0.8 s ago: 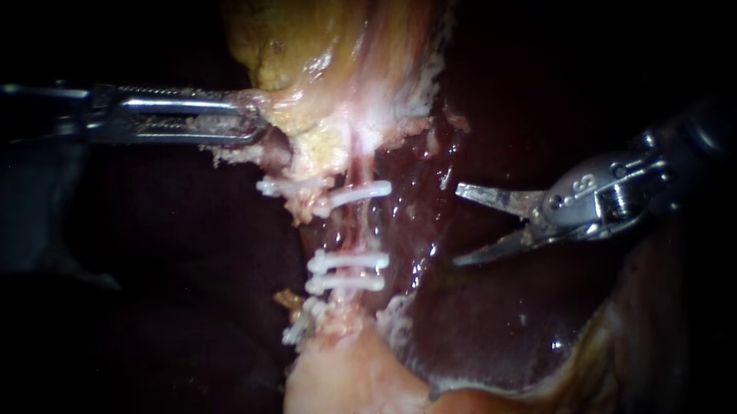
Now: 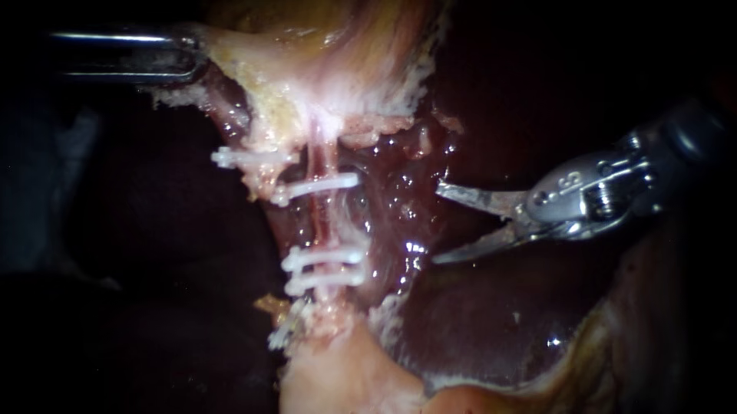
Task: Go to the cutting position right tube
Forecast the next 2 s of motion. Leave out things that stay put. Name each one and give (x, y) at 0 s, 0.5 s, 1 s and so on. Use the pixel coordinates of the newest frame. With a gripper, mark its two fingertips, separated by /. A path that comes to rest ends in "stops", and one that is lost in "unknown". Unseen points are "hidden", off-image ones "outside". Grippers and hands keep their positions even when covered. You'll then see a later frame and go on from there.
pink tube with white clips: (325, 223) (324, 224) (324, 225) (314, 227) (307, 230)
right gripper: (438, 189)/(432, 260) (379, 194)/(369, 259) (321, 200)/(306, 258) (262, 207)/(255, 265) (234, 214)/(234, 276)

